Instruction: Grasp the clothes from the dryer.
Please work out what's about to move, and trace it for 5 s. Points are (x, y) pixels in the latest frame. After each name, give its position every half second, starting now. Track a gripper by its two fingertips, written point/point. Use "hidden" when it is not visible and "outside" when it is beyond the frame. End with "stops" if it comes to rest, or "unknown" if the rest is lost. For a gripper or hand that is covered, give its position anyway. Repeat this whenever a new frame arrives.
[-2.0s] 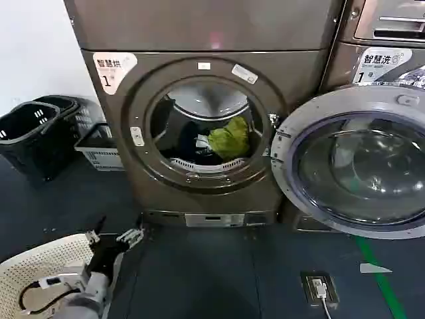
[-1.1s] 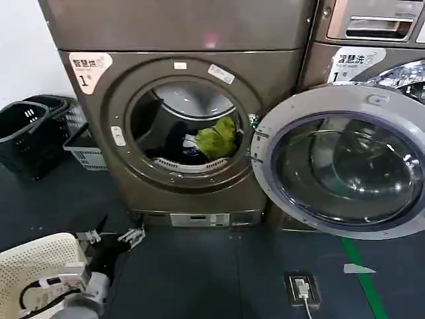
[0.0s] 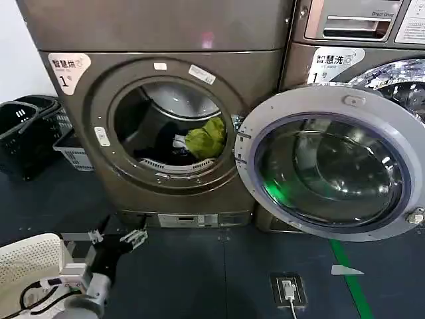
dark navy garment: (169, 146) (166, 150) (162, 159) (160, 167) stops
robot's left gripper: (109, 218)/(137, 216) (110, 218)/(138, 217) (110, 218)/(138, 217) (112, 218)/(140, 217) (118, 212)/(146, 212) (131, 187)/(156, 187) (146, 160)/(168, 160) (156, 139)/(176, 139) (166, 125)/(184, 128) (187, 141)/(199, 152) (185, 159)/(190, 174)

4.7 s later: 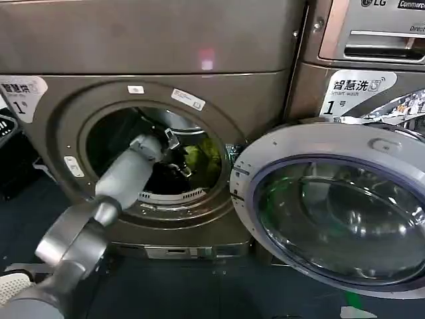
dark navy garment: (160, 169) (160, 169) (160, 169) (160, 169) (160, 169) (161, 170) (162, 171) (166, 171) (172, 168) (177, 161) (176, 158)
robot's left gripper: (186, 150)/(196, 163) (181, 161)/(183, 178) (167, 167)/(167, 183) (162, 172)/(162, 188) (159, 175)/(159, 192) (158, 184)/(158, 185) (159, 187)/(159, 187) (170, 173)/(170, 173) (180, 149)/(180, 149) (185, 125)/(185, 125) (167, 103)/(167, 103)

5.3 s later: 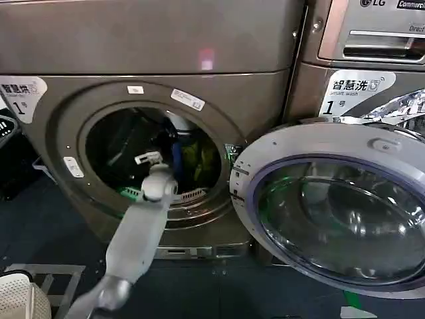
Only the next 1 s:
robot's left gripper: (159, 110)/(159, 110) (158, 129)/(158, 129) (158, 128)/(158, 128)

